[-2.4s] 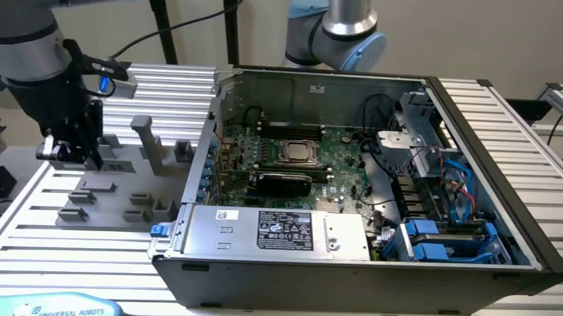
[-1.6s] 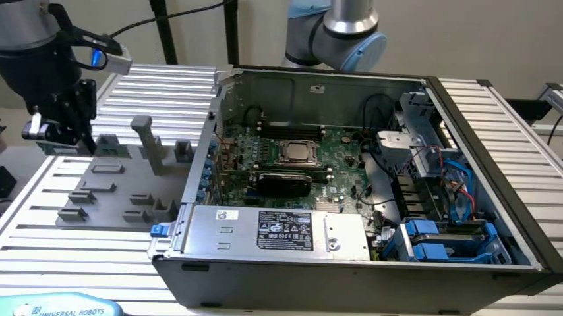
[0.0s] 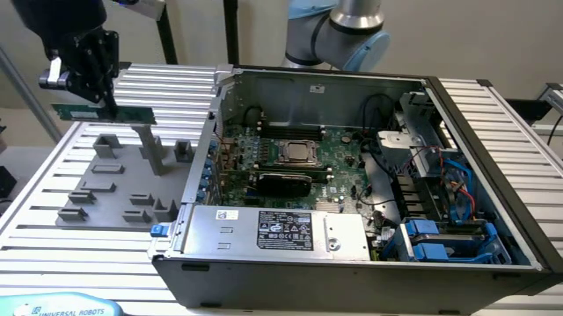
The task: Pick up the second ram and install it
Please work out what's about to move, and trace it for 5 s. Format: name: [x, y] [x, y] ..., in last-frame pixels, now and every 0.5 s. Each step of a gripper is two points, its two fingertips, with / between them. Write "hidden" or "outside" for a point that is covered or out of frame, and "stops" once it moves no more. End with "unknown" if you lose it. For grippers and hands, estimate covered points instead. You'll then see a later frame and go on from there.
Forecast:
green RAM stick: [104, 114] [116, 103] [131, 96] [150, 95] [167, 95] [183, 95] [205, 95] [223, 96] [241, 97] [258, 99] [274, 100]
gripper: [111, 115]/[110, 117] [123, 103]/[122, 105] [138, 97]/[137, 99] [155, 96]/[154, 98] [173, 96]/[172, 98] [190, 97]/[190, 98] [208, 97]/[207, 99] [225, 98]/[225, 99] [243, 99]/[242, 100] [260, 100]/[260, 101] [277, 101]/[277, 103]

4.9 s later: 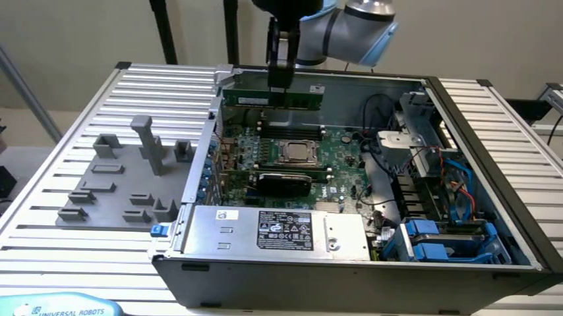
green RAM stick: [272, 100] [282, 99] [293, 98] [296, 97] [298, 97] [300, 97] [301, 101] stops
gripper: [273, 101]/[273, 103] [287, 102]/[287, 103] [295, 101]/[295, 102] [299, 99]/[299, 100] [301, 98]/[302, 99] [303, 99]/[303, 100] [304, 102]/[304, 103] stops

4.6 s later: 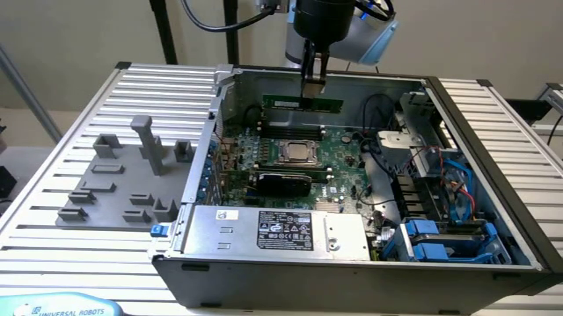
green RAM stick: [303, 104] [303, 104] [300, 108] [297, 112] [296, 115] [296, 119] [295, 124] [295, 127] [295, 132] [295, 135] [295, 139]
gripper: [305, 105]/[305, 106] [305, 105]/[305, 106] [303, 108]/[303, 110] [300, 113]/[300, 114] [299, 117]/[299, 118] [299, 121]/[299, 122] [298, 125]/[298, 126] [298, 129]/[298, 130] [298, 133]/[298, 134] [297, 137]/[297, 138] [297, 141]/[297, 142]

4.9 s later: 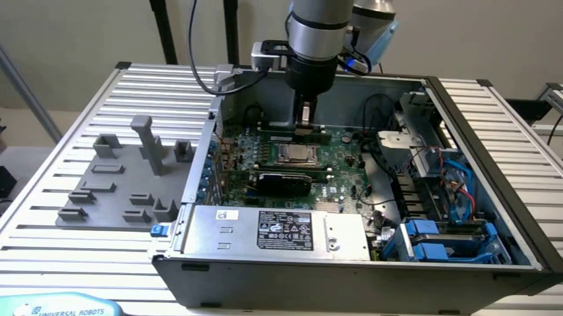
green RAM stick: [295, 138] [295, 142] [295, 147] [294, 151] [294, 156] [294, 159] stops
gripper: [297, 140]/[297, 141] [297, 144]/[297, 145] [297, 149]/[297, 150] [297, 154]/[297, 155] [296, 158]/[296, 159] [296, 161]/[296, 163] stops

